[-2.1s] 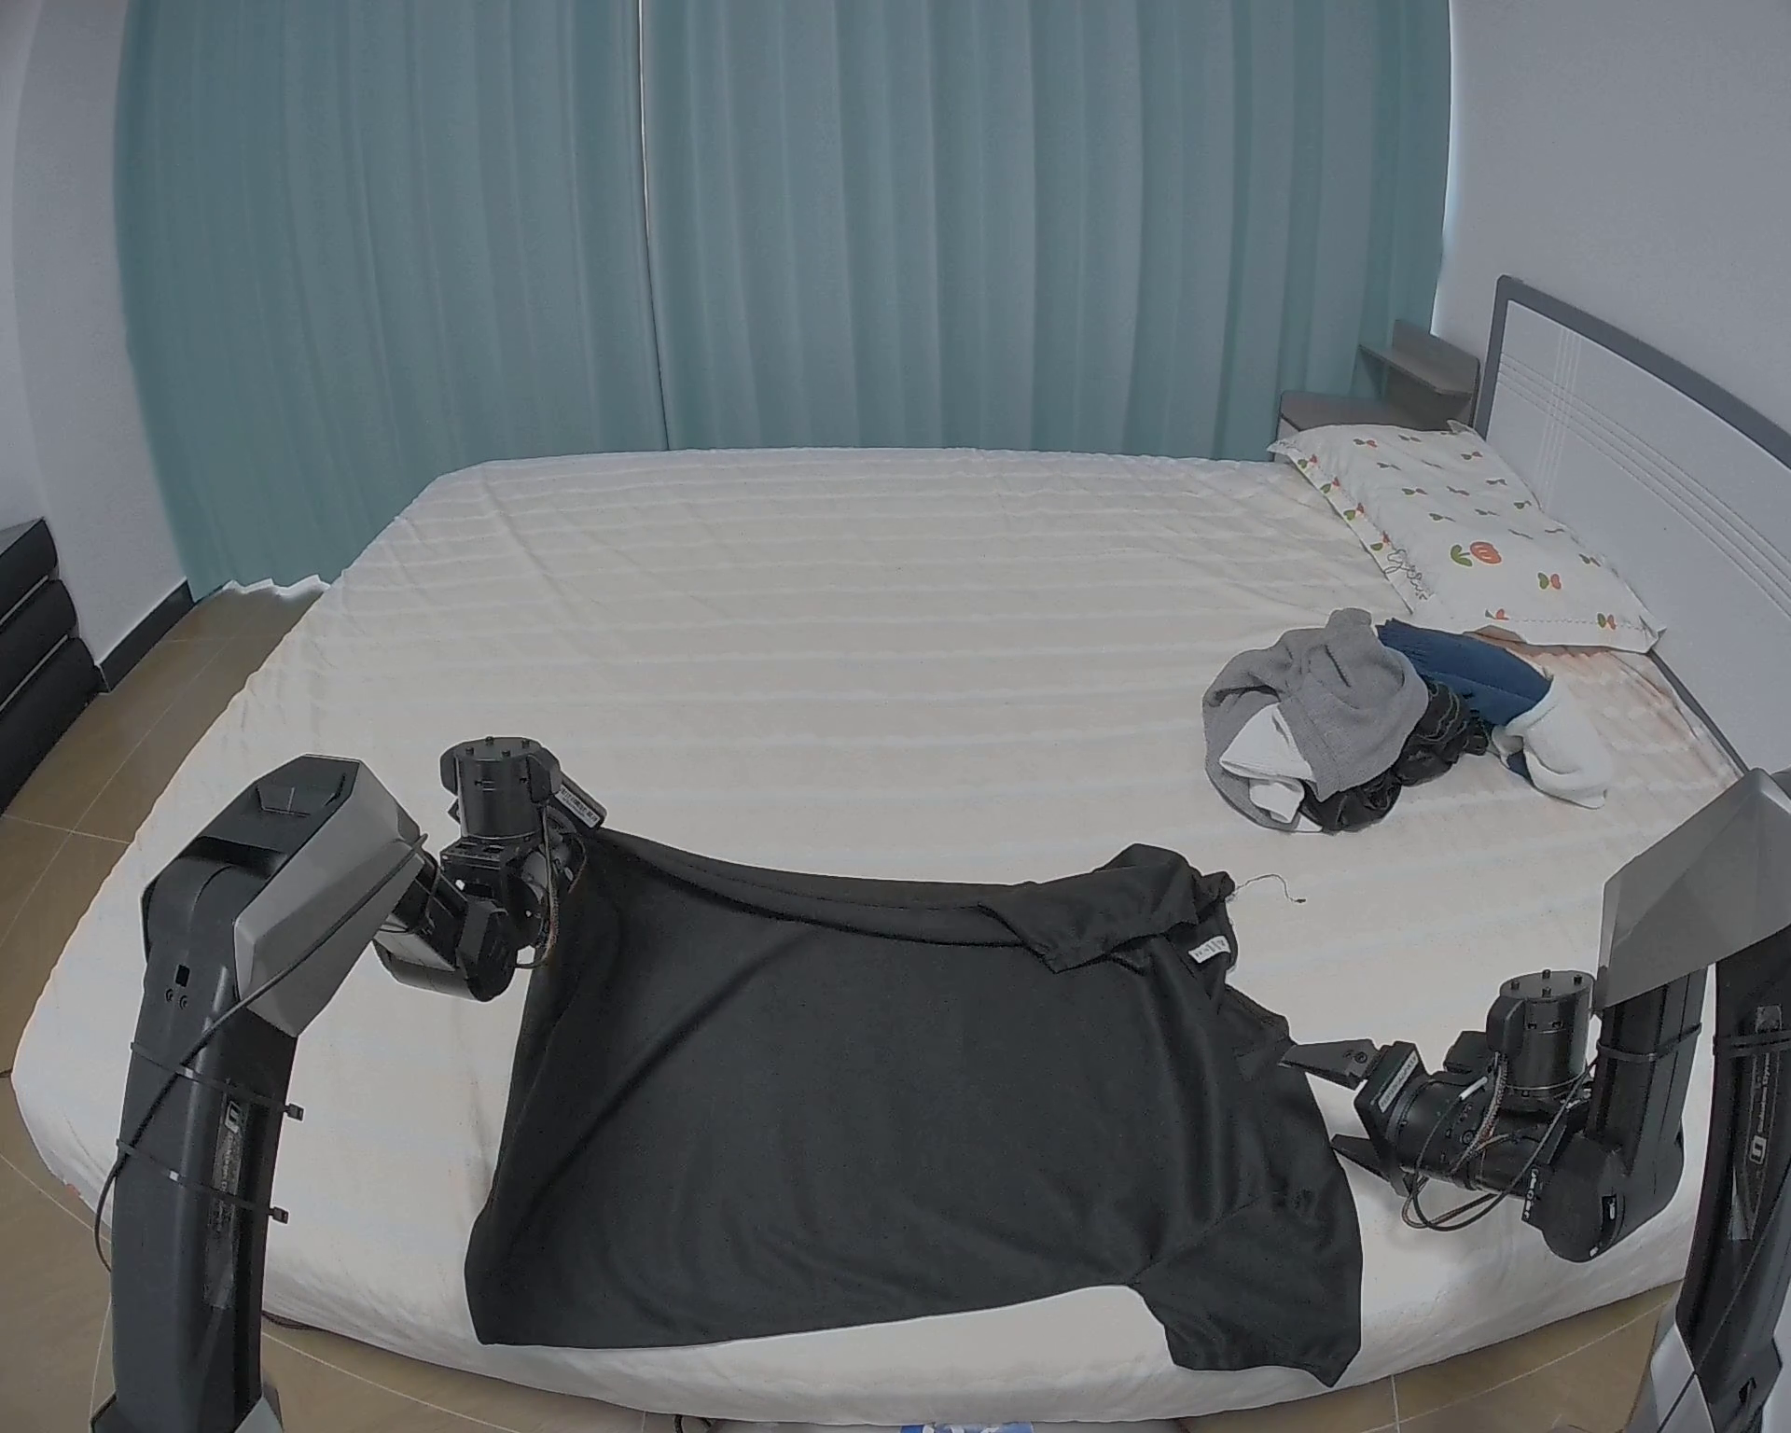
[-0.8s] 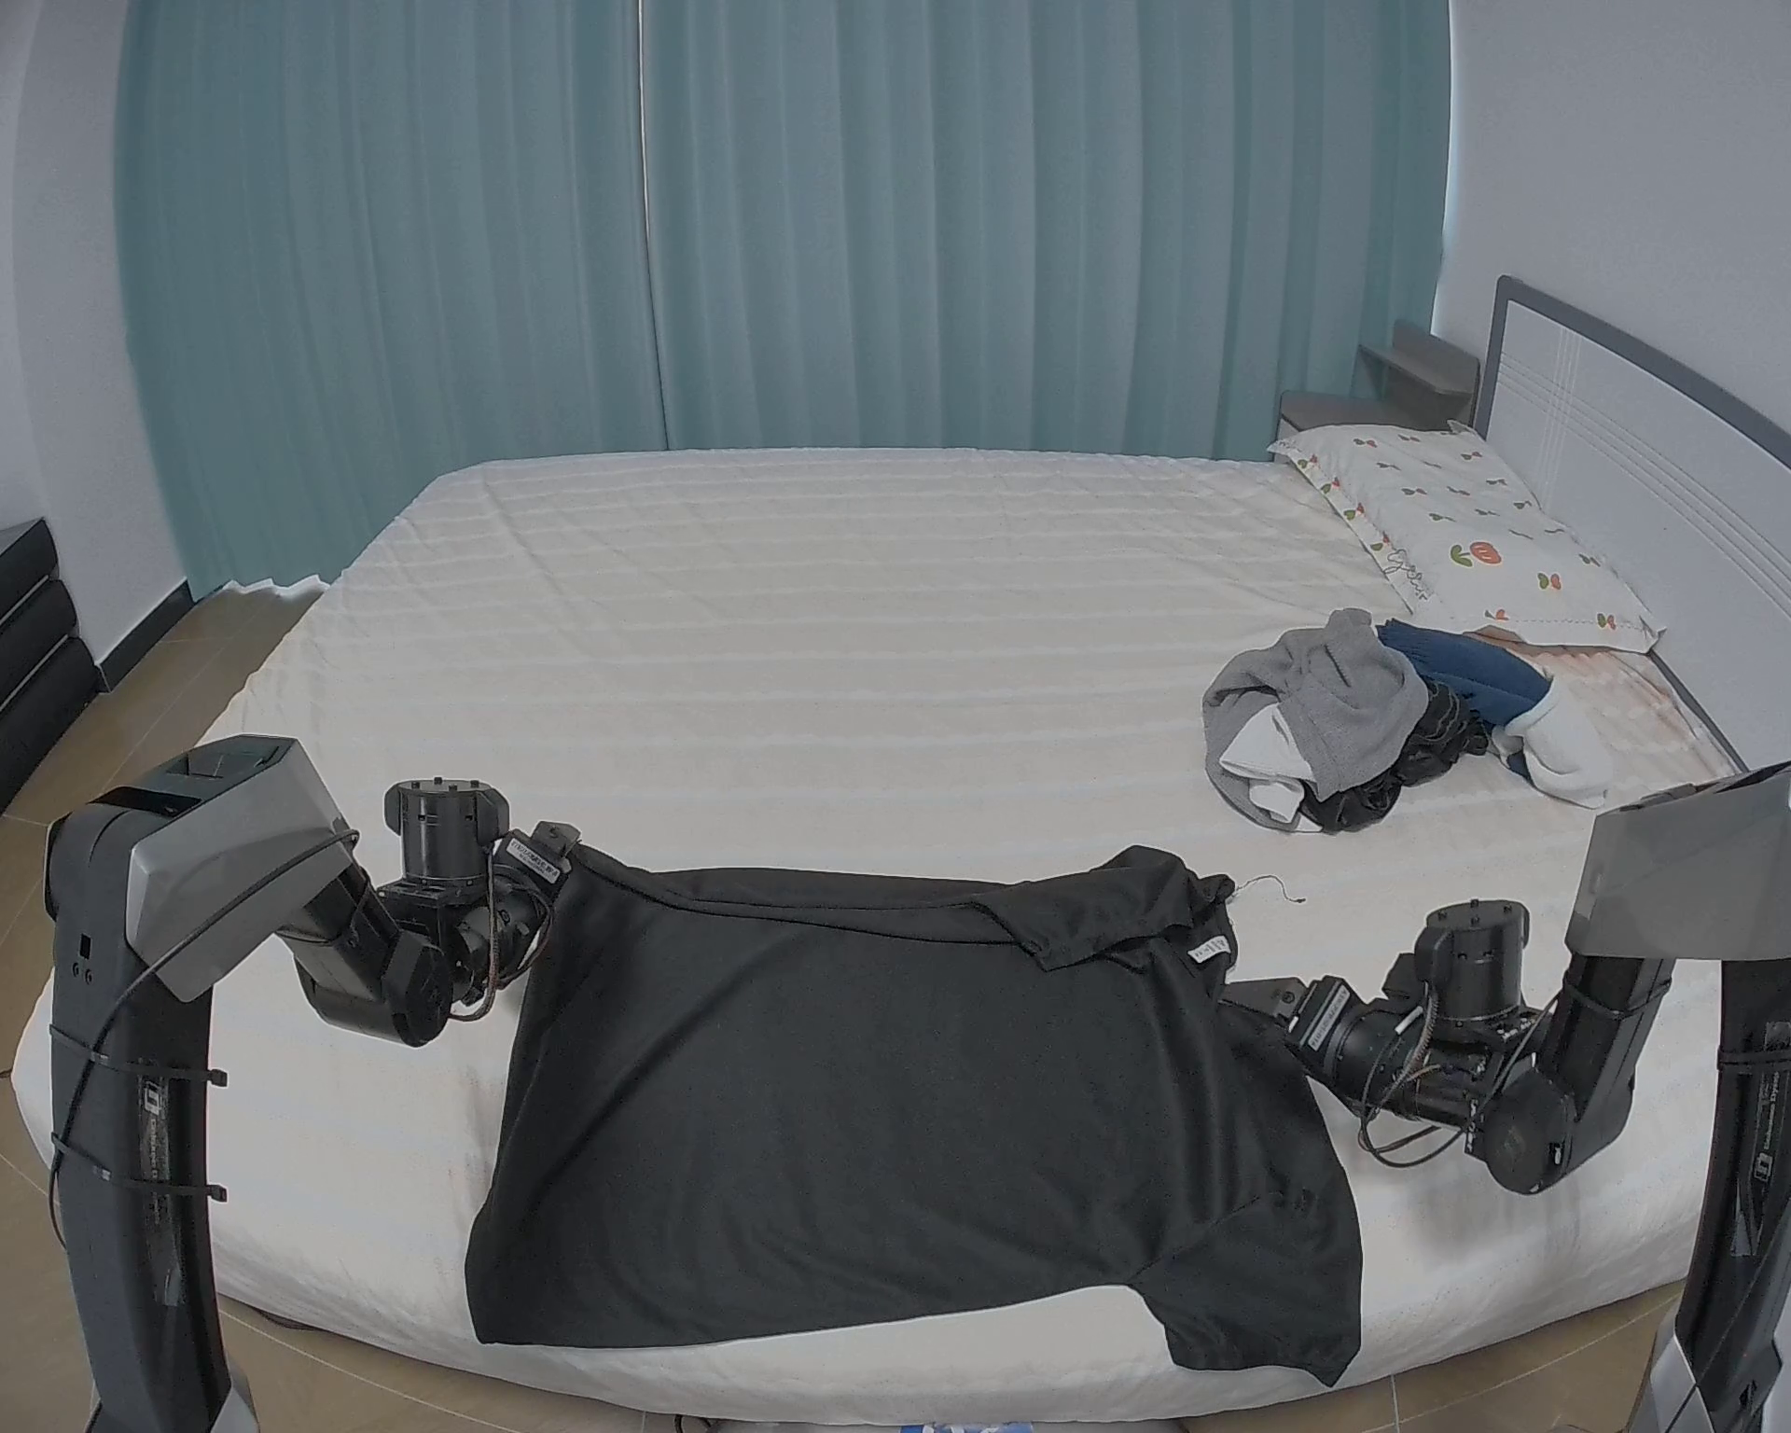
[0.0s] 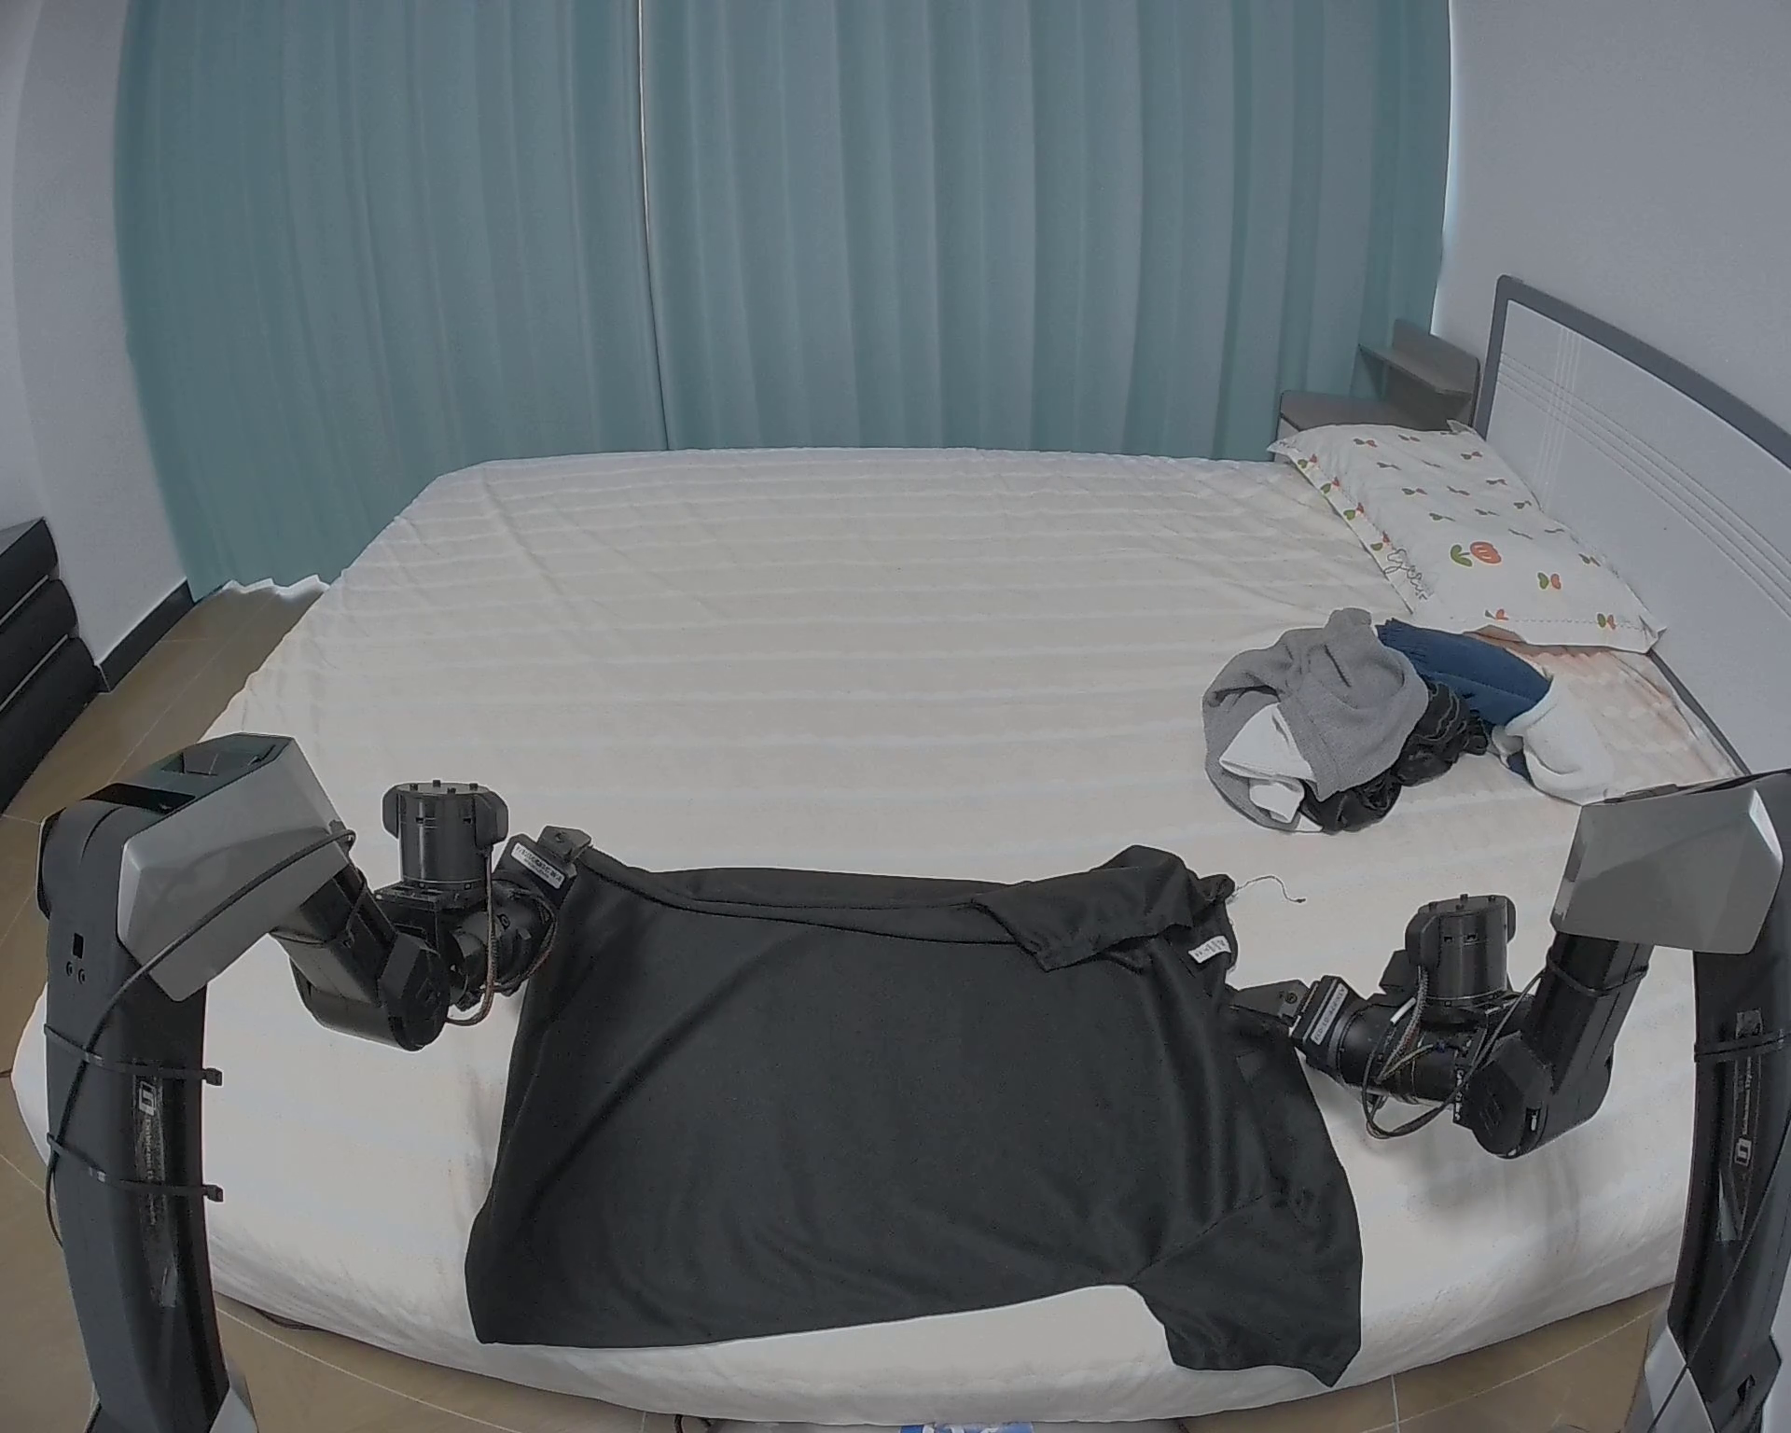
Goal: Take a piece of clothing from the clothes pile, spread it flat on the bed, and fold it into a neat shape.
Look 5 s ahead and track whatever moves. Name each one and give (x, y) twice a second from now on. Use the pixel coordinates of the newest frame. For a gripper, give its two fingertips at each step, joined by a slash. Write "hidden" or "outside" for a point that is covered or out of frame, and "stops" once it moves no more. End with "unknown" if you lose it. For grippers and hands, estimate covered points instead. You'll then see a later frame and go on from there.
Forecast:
robot's right gripper: (1245, 987)/(1313, 1045) (1316, 1048)/(1320, 1051) (1370, 1078)/(1374, 1081) (1341, 1013)/(1416, 1054) (1202, 887)/(1278, 953) (1073, 906)/(1157, 973) (1048, 889)/(1138, 954) (1027, 923)/(1124, 986) (1031, 841)/(1122, 904) (1080, 733)/(1166, 789) (1171, 733)/(1257, 782)

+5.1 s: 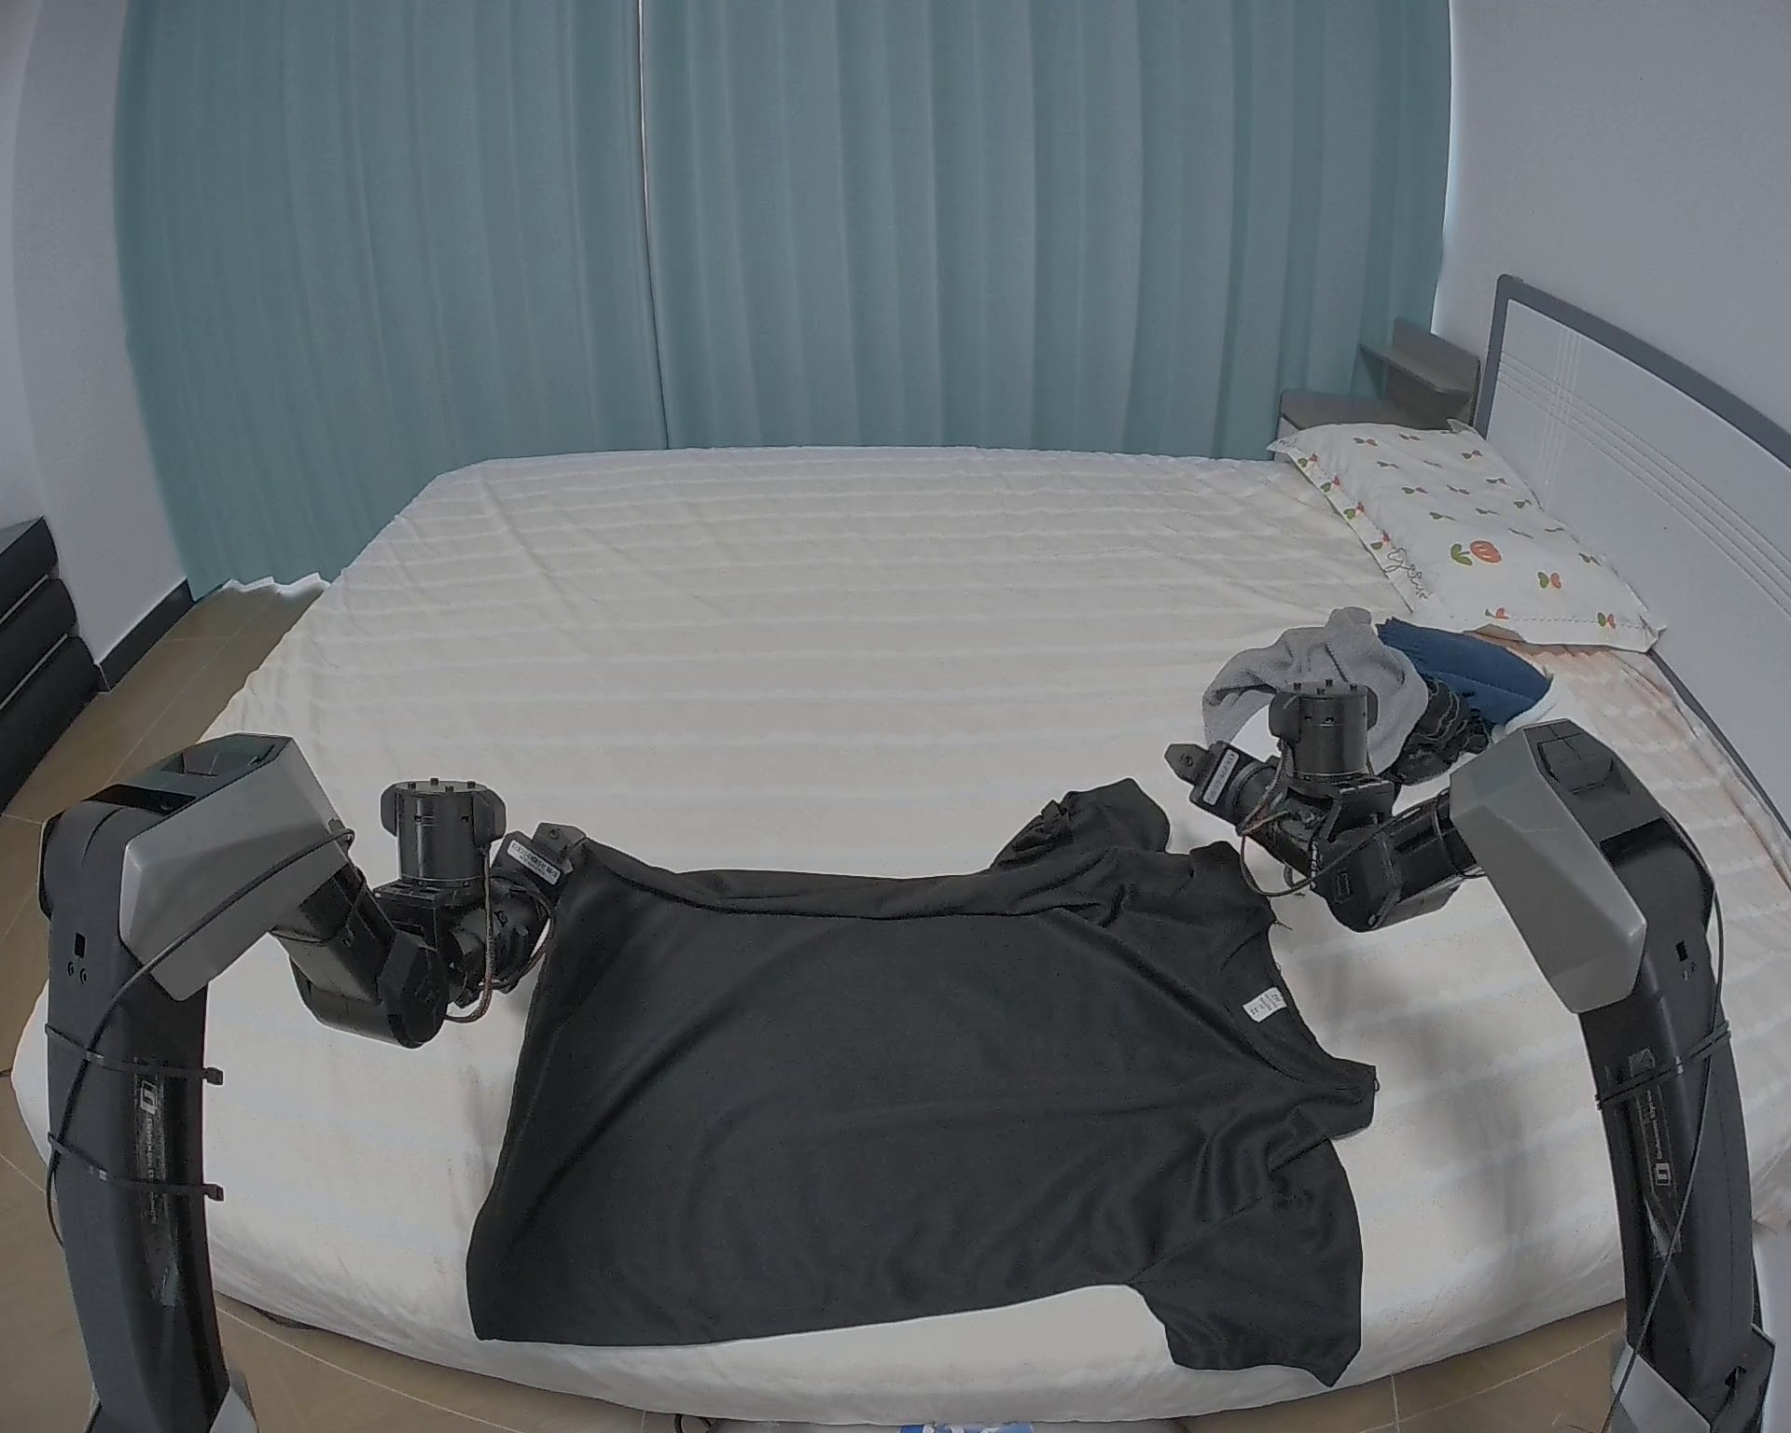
robot's left gripper: (528, 934)/(577, 837) (528, 934)/(576, 837) (529, 933)/(577, 836) (526, 926)/(574, 830) (514, 872)/(559, 776) (537, 859)/(593, 773) (572, 864)/(600, 827) (546, 825)/(550, 820) (539, 833)/(543, 827) (521, 872)/(573, 797) (502, 870)/(555, 784)
robot's right gripper: (1180, 744)/(1266, 791) (1192, 812)/(1278, 837) (1227, 834)/(1234, 836) (1249, 751)/(1254, 753) (1240, 776)/(1245, 778) (1239, 792)/(1244, 794) (1237, 793)/(1242, 795) (1239, 767)/(1243, 770) (1231, 752)/(1236, 755) (1187, 753)/(1263, 790) (1223, 763)/(1304, 808)

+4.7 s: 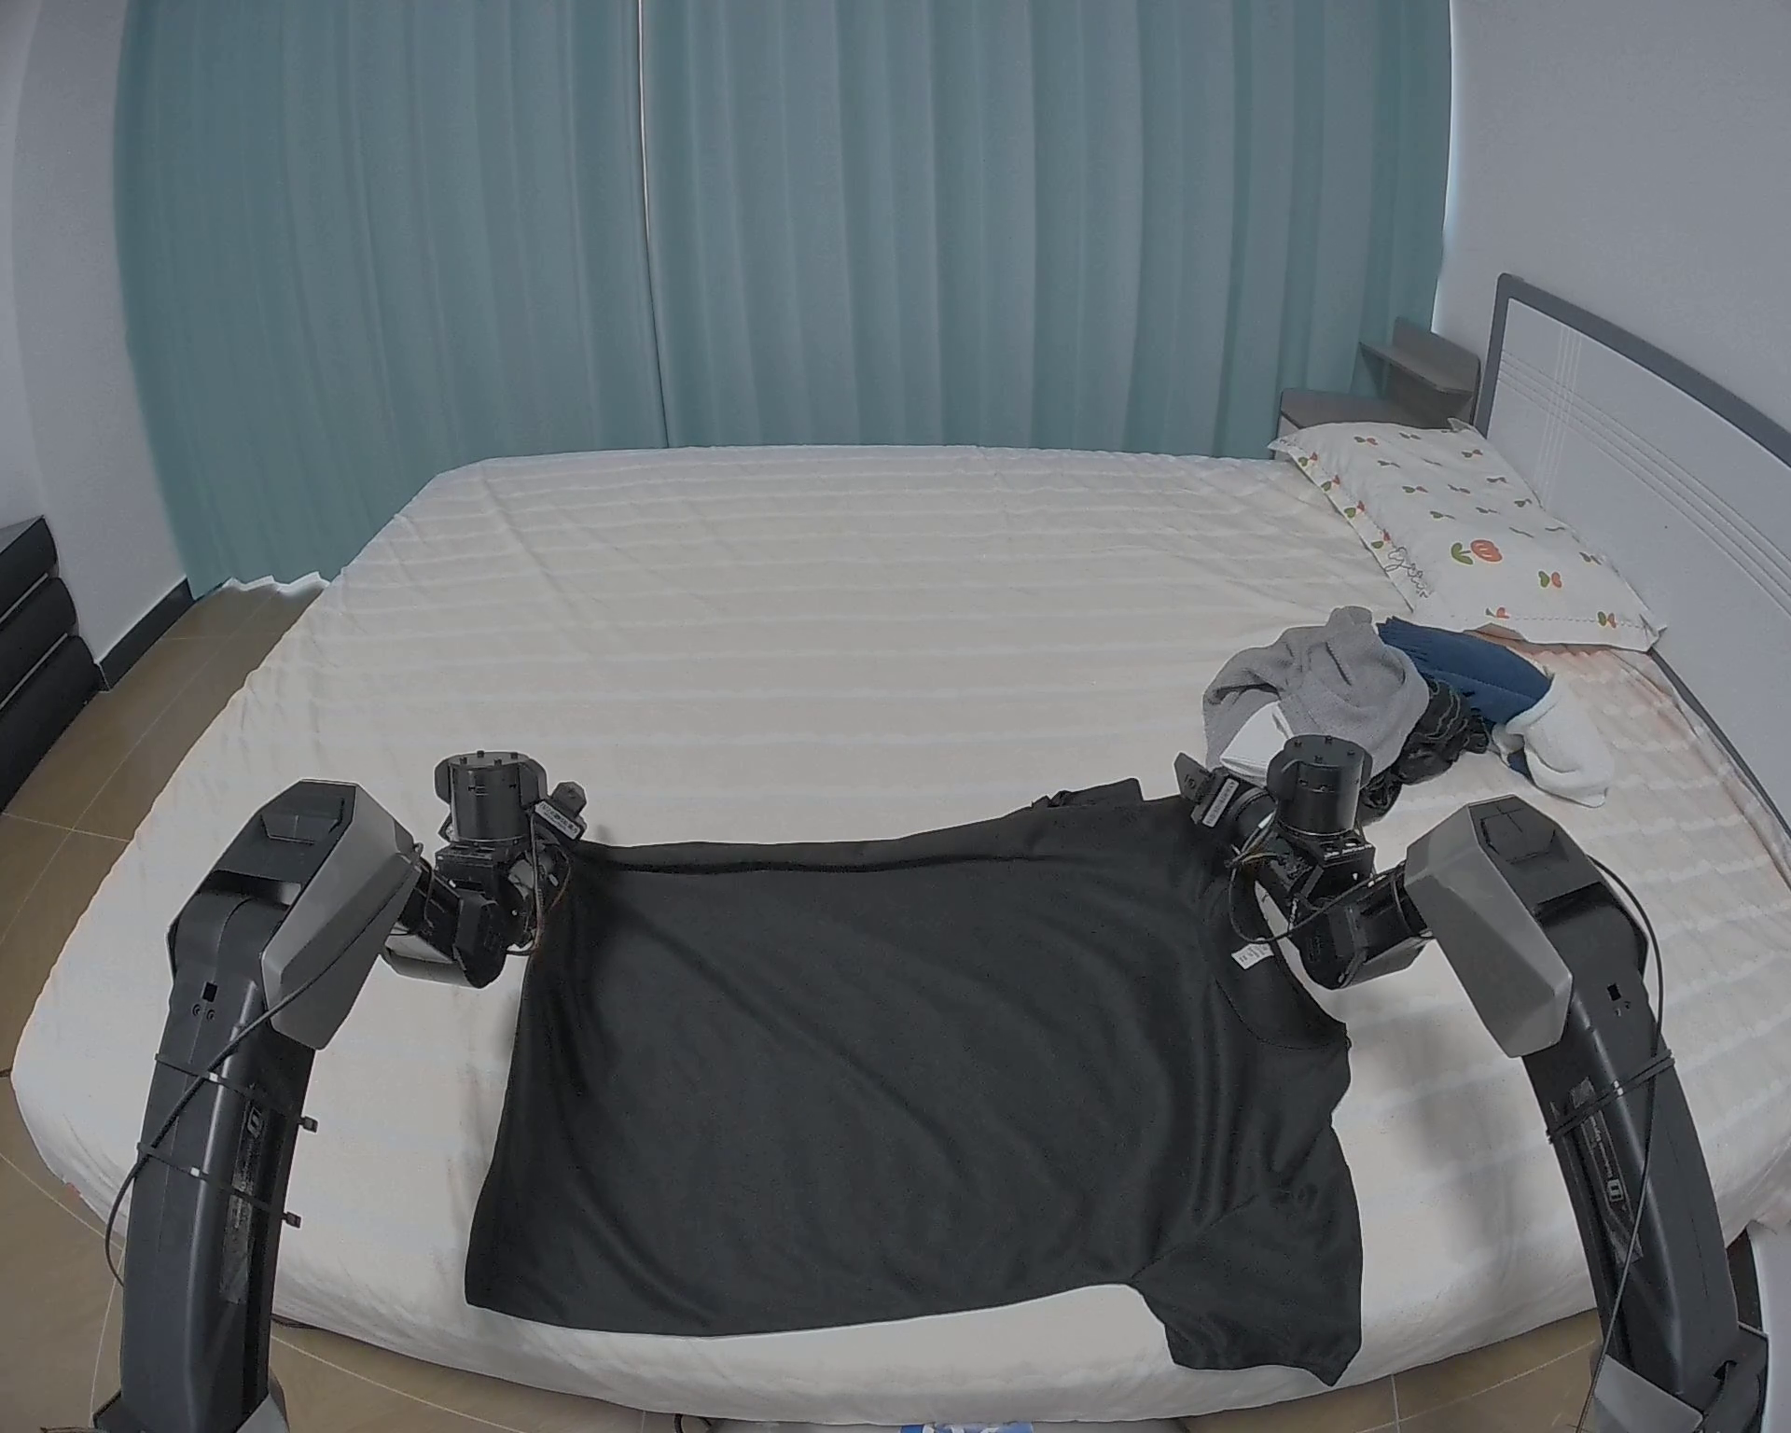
black t-shirt: (912, 1075) (912, 1075) (912, 1075) (912, 1058) (912, 1013) (912, 968) stops
robot's left gripper: (518, 873)/(572, 792) (493, 865)/(546, 775) (475, 980)/(535, 884) (486, 1091)/(547, 990) (491, 1120)/(553, 1022) (494, 1121)/(557, 1024) (496, 1120)/(558, 1023) (490, 1130)/(560, 1041) (498, 1140)/(573, 1055) (503, 1154)/(591, 1083) (544, 1132)/(560, 1121)
robot's right gripper: (1198, 749)/(1280, 790) (1238, 805)/(1320, 851) (1300, 950)/(1384, 1001) (1308, 1073)/(1375, 1117) (1295, 1140)/(1361, 1185) (1286, 1124)/(1355, 1170) (1288, 1136)/(1306, 1147) (1333, 1183)/(1337, 1185) (1348, 1194)/(1352, 1195) stops

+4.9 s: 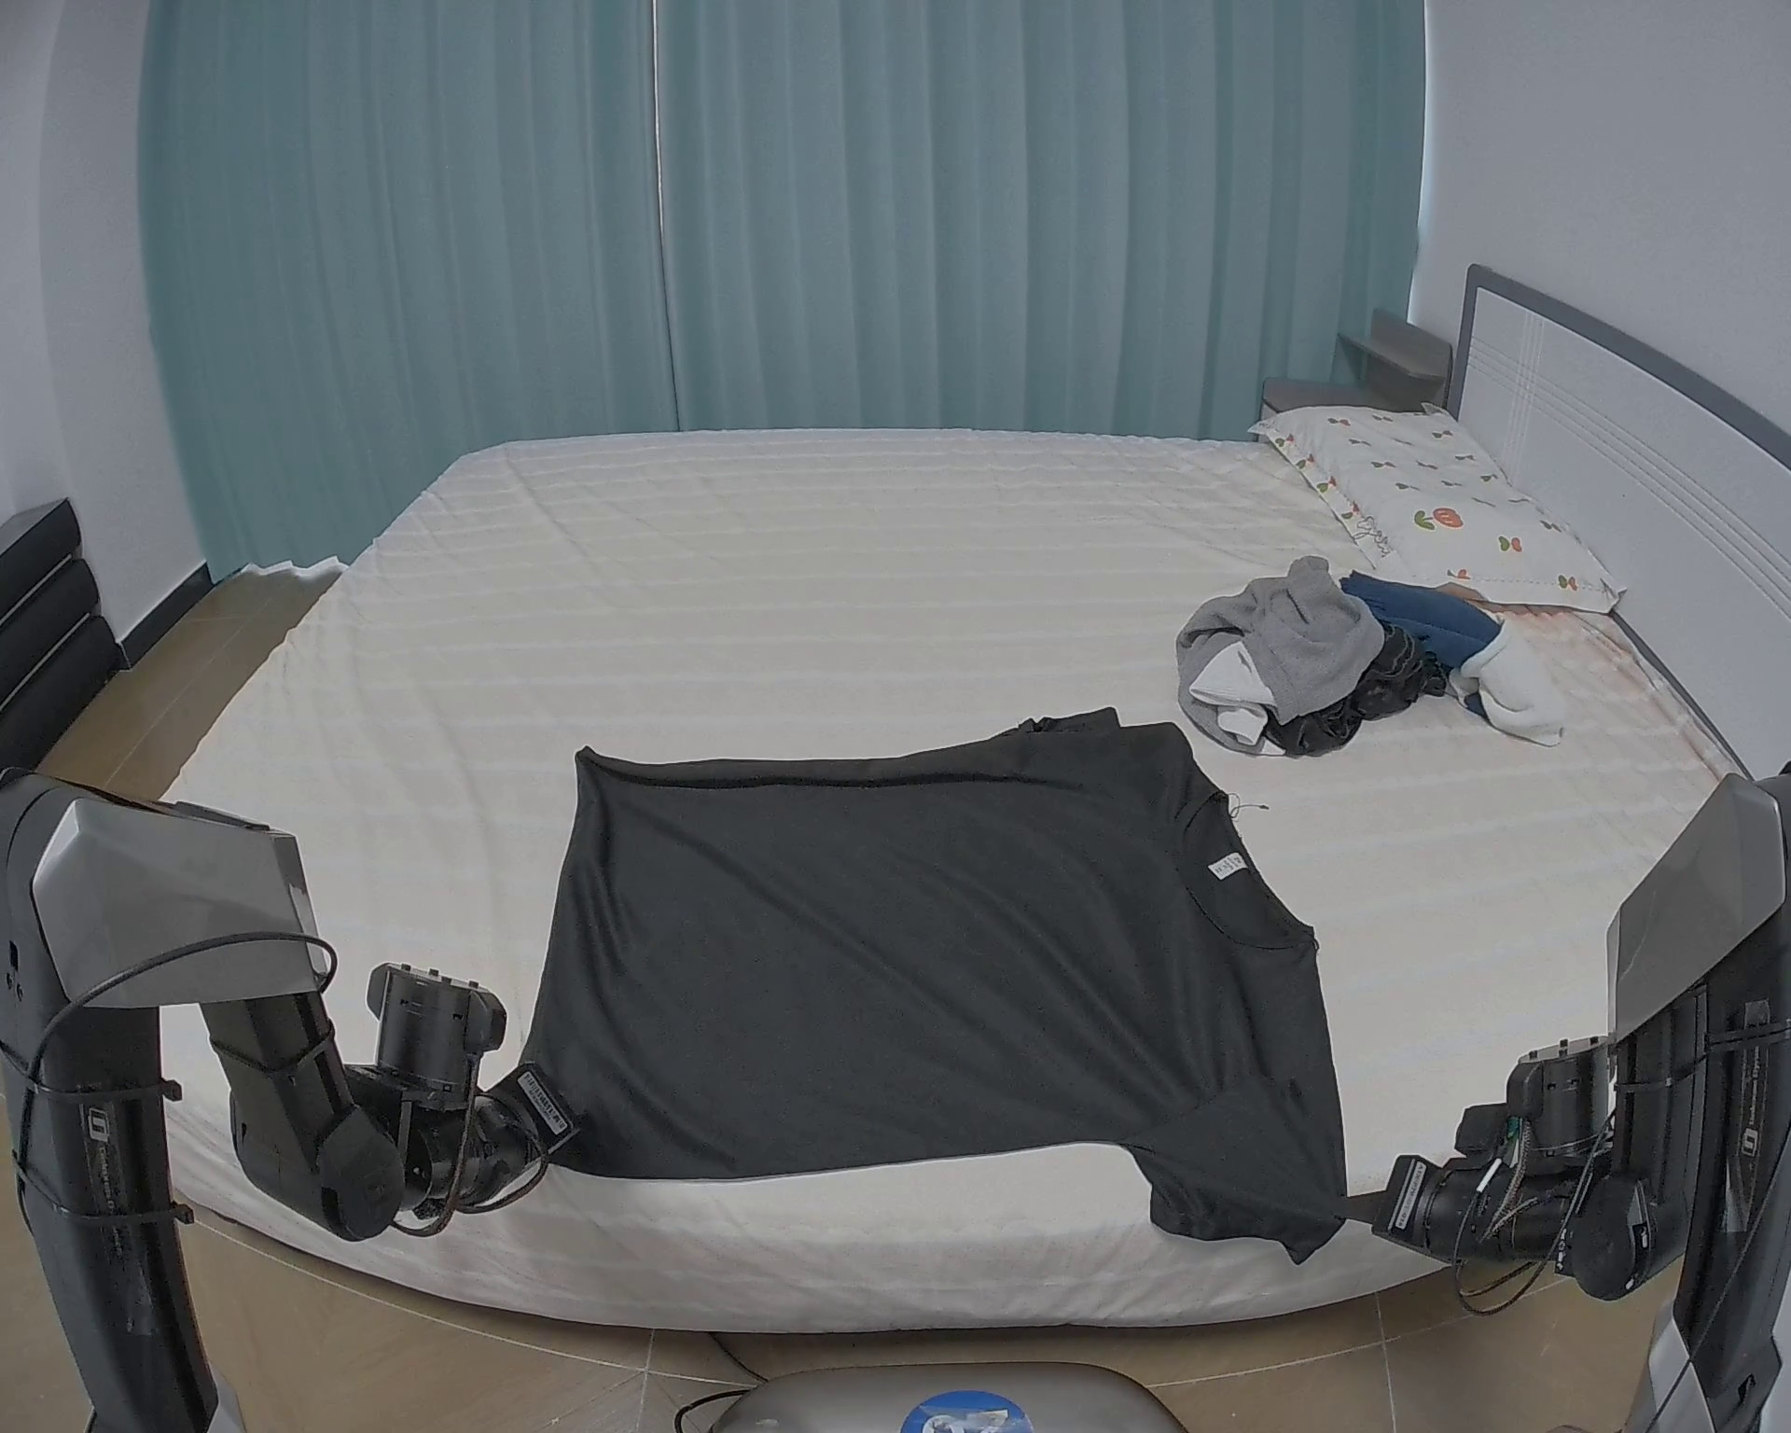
robot's left gripper: (529, 1142)/(576, 1106) (517, 1134)/(523, 1130) (477, 1137)/(483, 1134) (473, 1152)/(479, 1149) (477, 1148)/(484, 1145) (479, 1146)/(485, 1144) (487, 1145)/(494, 1142) (485, 1144)/(492, 1141) (497, 1134)/(503, 1130) stops
robot's right gripper: (1344, 1198)/(1348, 1200) (1340, 1198)/(1344, 1199) (1320, 1236)/(1324, 1237) (1315, 1224)/(1320, 1225) (1283, 1215)/(1344, 1228) (1296, 1109)/(1367, 1147) (1284, 1032)/(1348, 1080) (1311, 1022)/(1315, 1024) (1284, 972)/(1329, 1003) (1296, 1051)/(1354, 1082) (1250, 1134)/(1316, 1145)

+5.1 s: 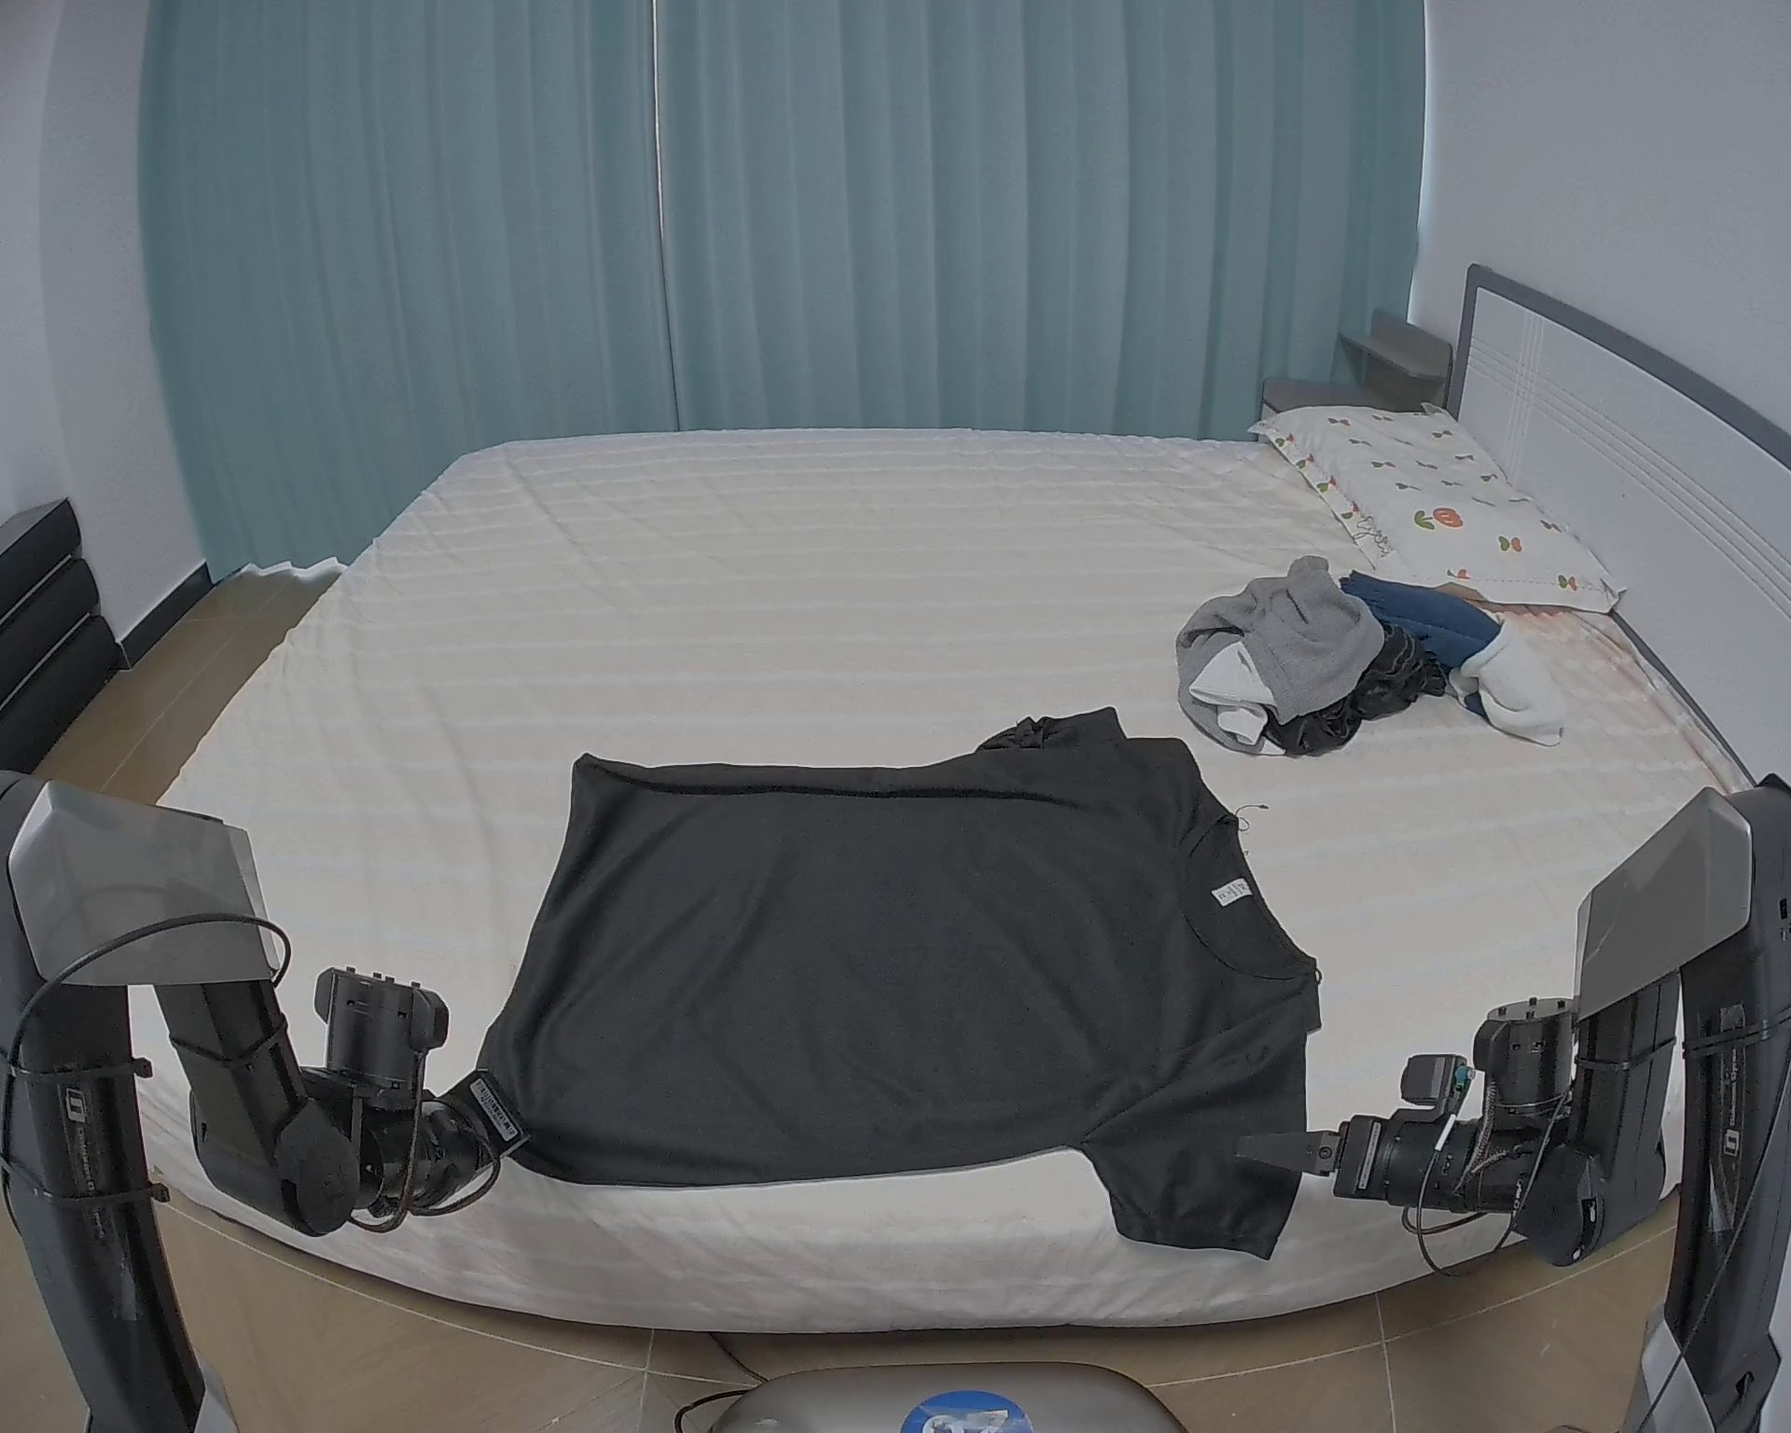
black t-shirt: (907, 980) (907, 980) (908, 980) (912, 981) (910, 993) (913, 1018) (915, 1045) (917, 1041) (921, 992) (921, 975) (923, 969)
robot's left gripper: (500, 1134)/(506, 1129) (500, 1133)/(505, 1128) (496, 1132)/(502, 1128) (473, 1135)/(479, 1132) (460, 1158)/(467, 1155) (452, 1202)/(459, 1200) (434, 1237)/(442, 1237) (430, 1242)/(438, 1242) (449, 1059)/(455, 1055) (441, 989)/(446, 984) (418, 1048)/(425, 1045)
robot's right gripper: (1246, 1131)/(1312, 1143) (1232, 1119)/(1298, 1130) (1293, 1152)/(1297, 1152) (1322, 1174)/(1326, 1174) (1314, 1184)/(1318, 1184) (1340, 1231)/(1344, 1231) (1366, 1257)/(1370, 1256) (1376, 1234)/(1380, 1233) (1372, 1060)/(1376, 1061) (1367, 1014)/(1371, 1014) (1398, 1026)/(1402, 1026)

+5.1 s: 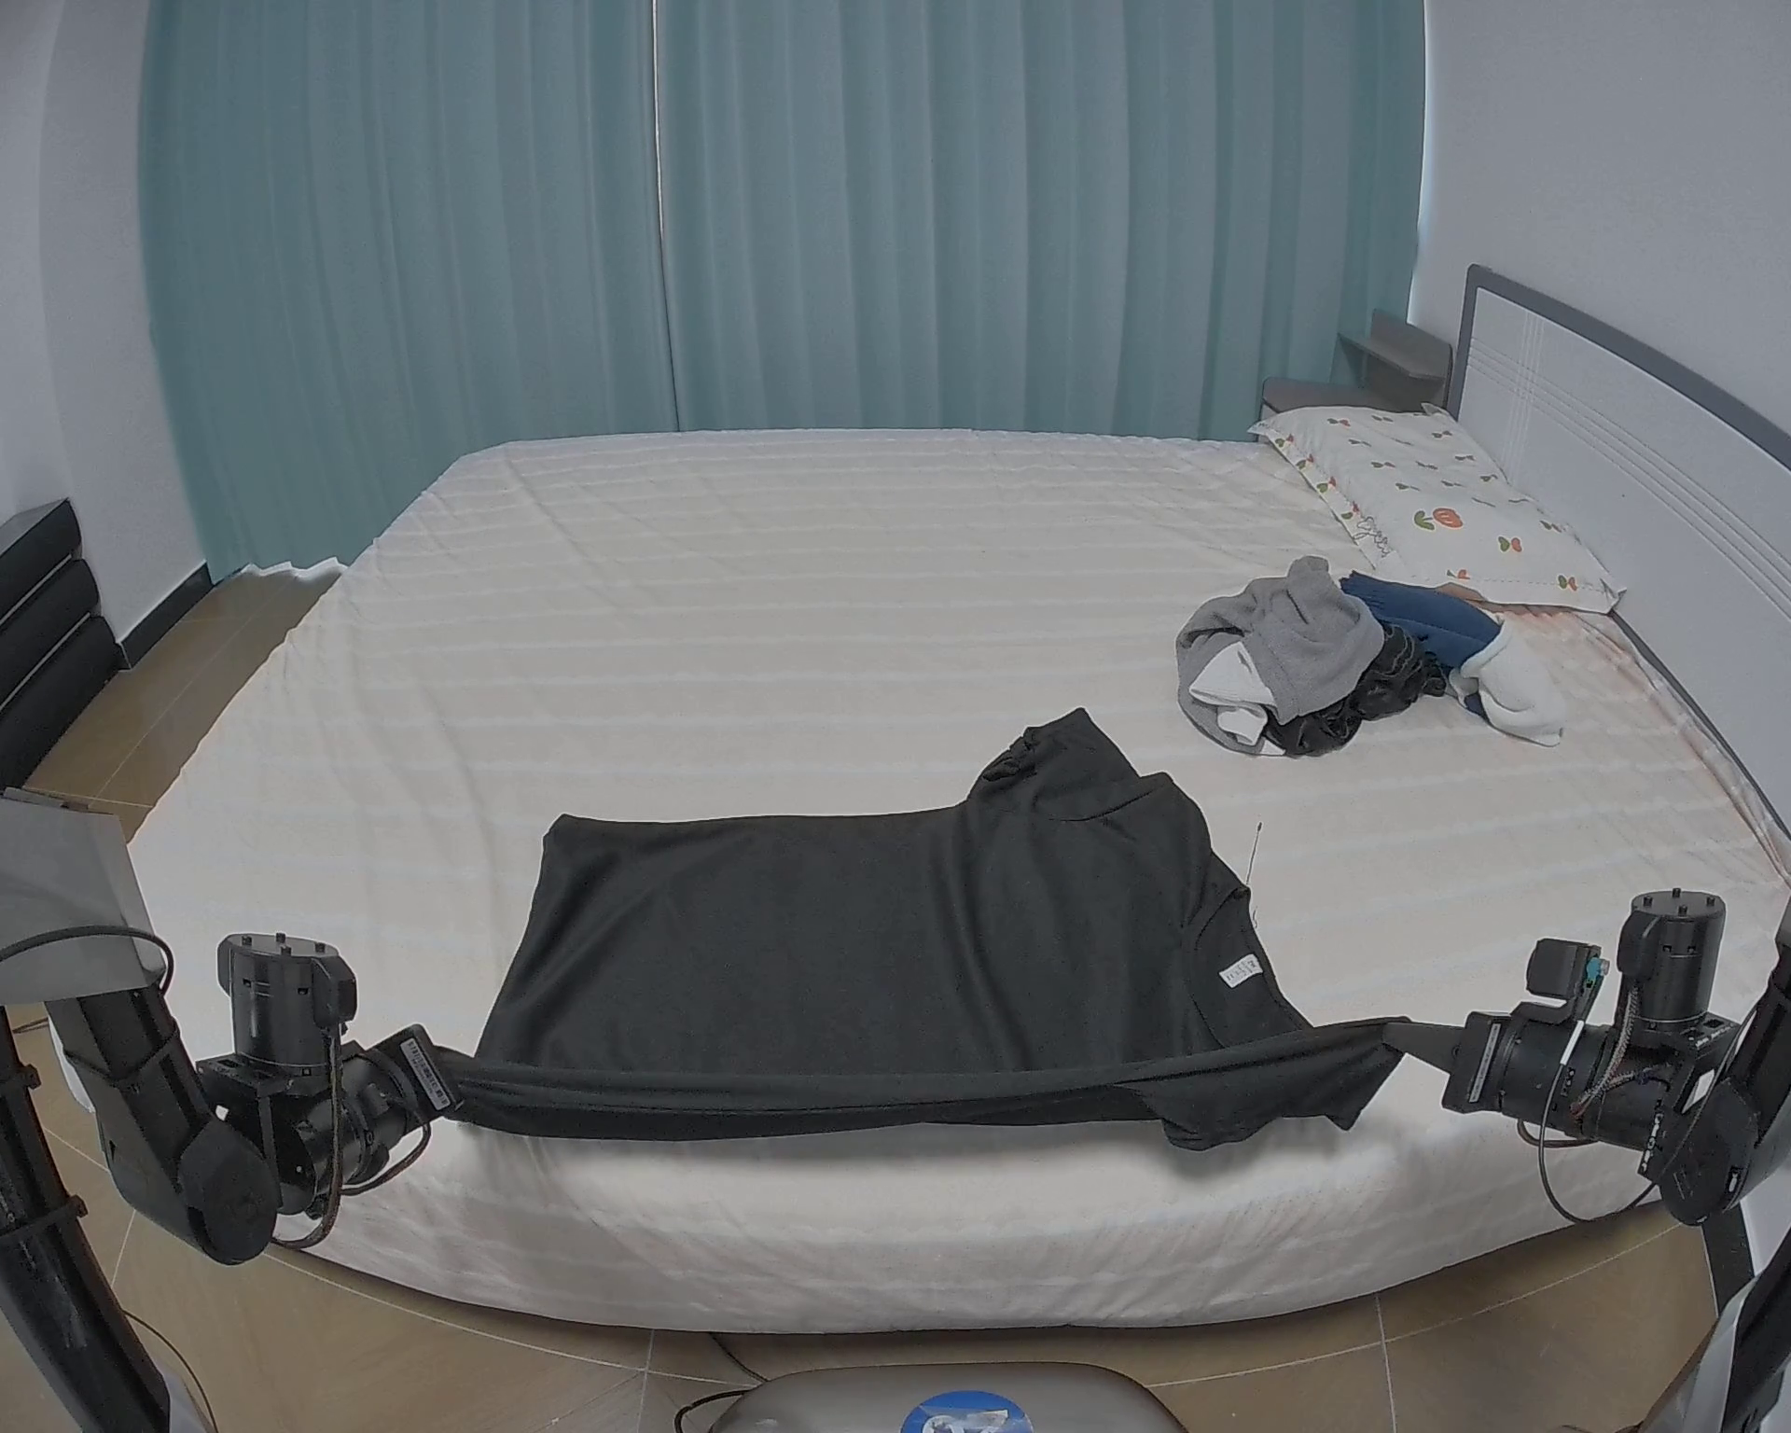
black t-shirt: (923, 968) (922, 988) (921, 1016) (925, 994) (929, 971) (925, 968) (921, 966) (917, 966) (915, 966) (915, 970) (915, 982)
robot's left gripper: (418, 1068)/(424, 1064) (403, 1136)/(411, 1133) (391, 1178)/(398, 1176) (396, 1199)/(403, 1197) (413, 1060)/(420, 1057) (465, 980)/(472, 977) (497, 967)/(503, 964) (516, 963)/(522, 959) (494, 997)/(571, 921) (466, 962)/(517, 862) (484, 982)/(521, 872)
robot's right gripper: (1398, 1017)/(1402, 1017) (1421, 1072)/(1425, 1072) (1446, 1101)/(1451, 1101) (1461, 1107)/(1465, 1107) (1446, 1020)/(1450, 1019) (1361, 954)/(1365, 954) (1323, 941)/(1328, 942) (1299, 943)/(1303, 945) (1263, 902)/(1328, 951) (1288, 903)/(1321, 990) (1292, 909)/(1314, 999)

